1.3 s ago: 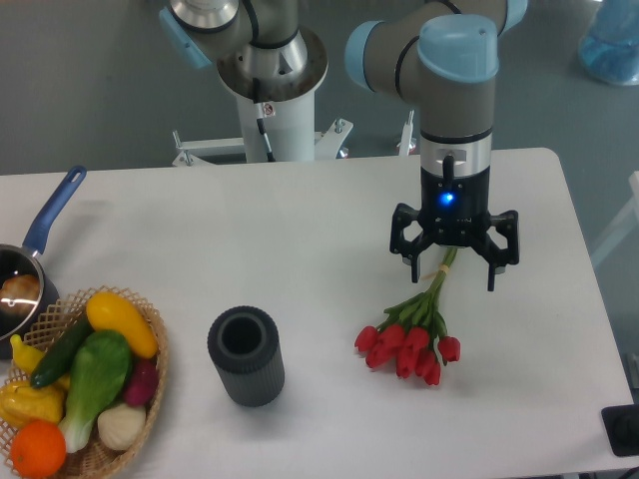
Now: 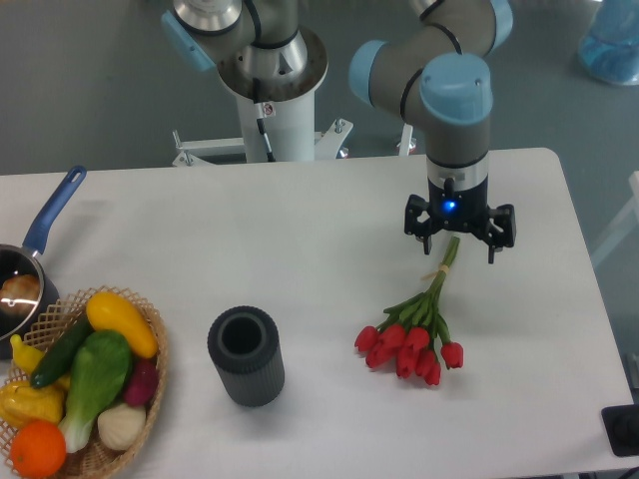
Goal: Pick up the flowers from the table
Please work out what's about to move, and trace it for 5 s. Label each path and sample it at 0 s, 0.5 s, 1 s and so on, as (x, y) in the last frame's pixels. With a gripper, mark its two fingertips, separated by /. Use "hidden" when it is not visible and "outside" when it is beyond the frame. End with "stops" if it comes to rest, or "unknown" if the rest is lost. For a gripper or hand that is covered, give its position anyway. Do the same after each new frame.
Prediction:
dark grey ribbed vase: (246, 356) (246, 356) (246, 356) (246, 356) (246, 356) (246, 356) (246, 356) (246, 356) (239, 350) (233, 343) (233, 343)
gripper: (489, 258)/(432, 249) (476, 276)/(421, 264) (469, 268)/(418, 251) (455, 279)/(409, 256) (454, 279)/(409, 256) (460, 287)/(415, 264) (454, 289)/(409, 266) (454, 289)/(414, 267) (451, 290)/(417, 272) (442, 288)/(424, 277) (439, 287)/(426, 279)

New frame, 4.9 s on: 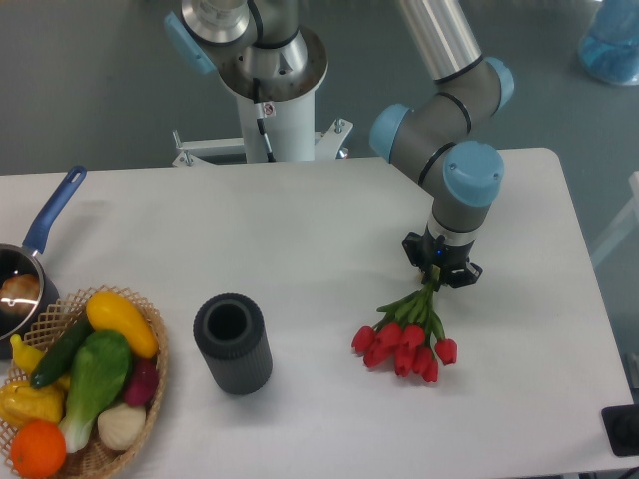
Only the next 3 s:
bunch of red tulips: (408, 316) (407, 323) (406, 329) (404, 337) (400, 352) (396, 366) (393, 374)
gripper: (440, 287)/(425, 279) (438, 285)/(428, 279) (442, 284)/(431, 279) (446, 295)/(433, 291) (426, 323)/(411, 318) (426, 328)/(409, 324) (429, 328)/(413, 323)

